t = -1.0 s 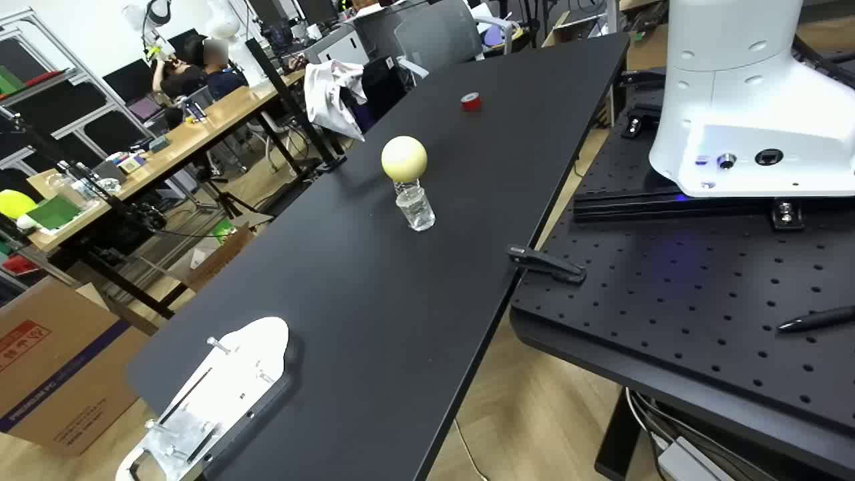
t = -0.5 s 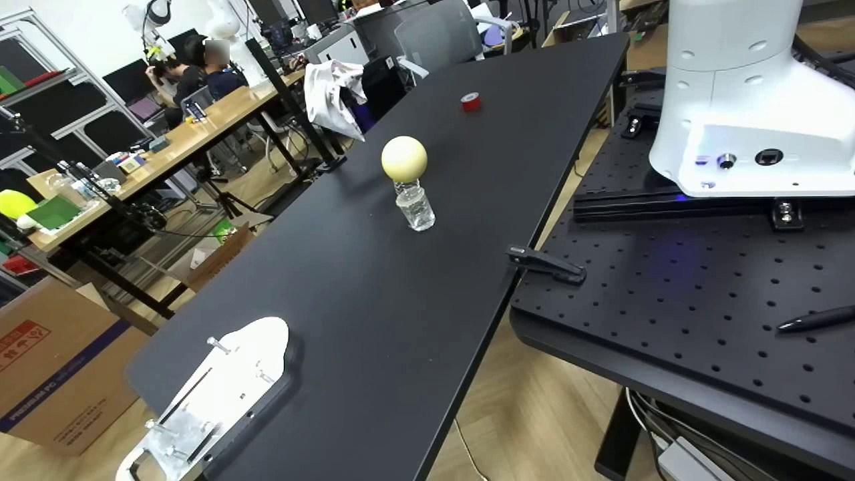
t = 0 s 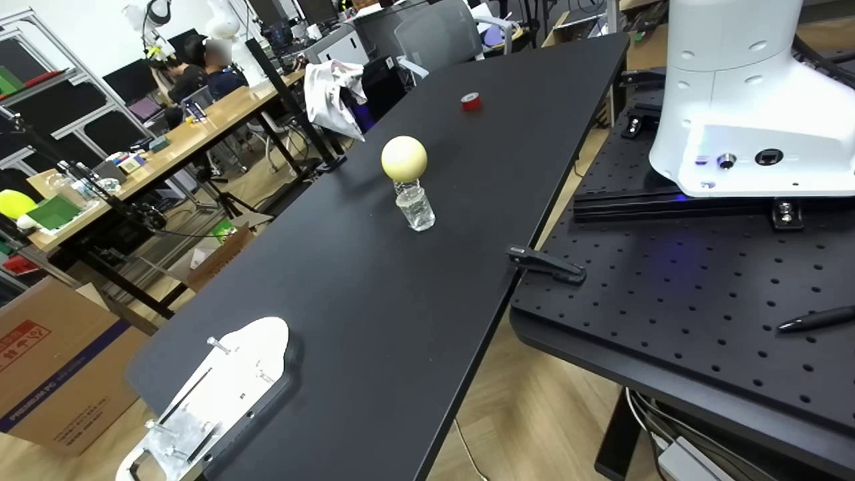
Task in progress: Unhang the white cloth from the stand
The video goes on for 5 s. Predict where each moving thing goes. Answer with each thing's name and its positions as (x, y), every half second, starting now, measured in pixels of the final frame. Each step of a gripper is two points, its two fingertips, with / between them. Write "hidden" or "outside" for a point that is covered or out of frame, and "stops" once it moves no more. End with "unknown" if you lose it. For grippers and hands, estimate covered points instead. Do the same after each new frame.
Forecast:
white cloth: (333, 96) (333, 96) (333, 96) (333, 96) (333, 96) (333, 96) (330, 95) (363, 69) (389, 71) (414, 76) (440, 80)
black robot gripper: outside (373, 19)/(399, 5) (347, 40)/(374, 20) (319, 57)/(345, 34) (315, 69)/(335, 47) (322, 79)/(334, 59) (326, 75)/(330, 69) (357, 45)/(361, 42) (381, 46)/(385, 43) (404, 49)/(408, 46) (427, 52)/(432, 49)

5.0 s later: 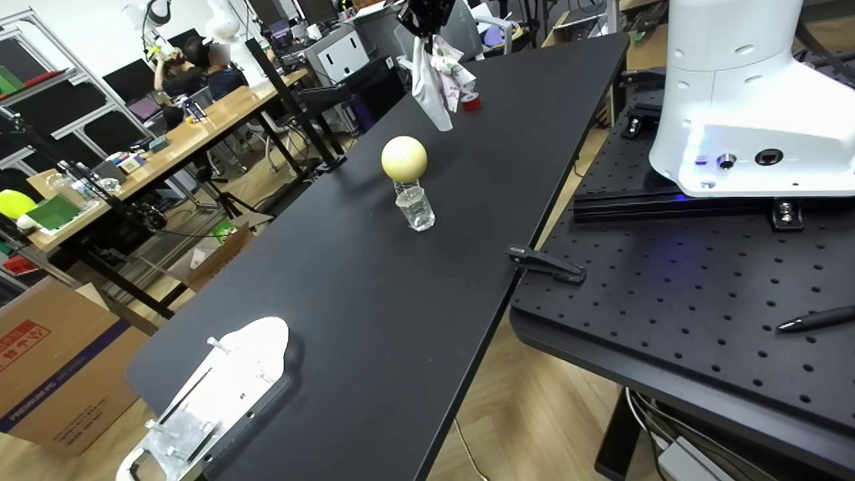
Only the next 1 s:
white cloth: (440, 80) (446, 106) (453, 132)
black robot gripper: (427, 52)/(432, 49) (420, 63)/(438, 52) (413, 73)/(445, 55)

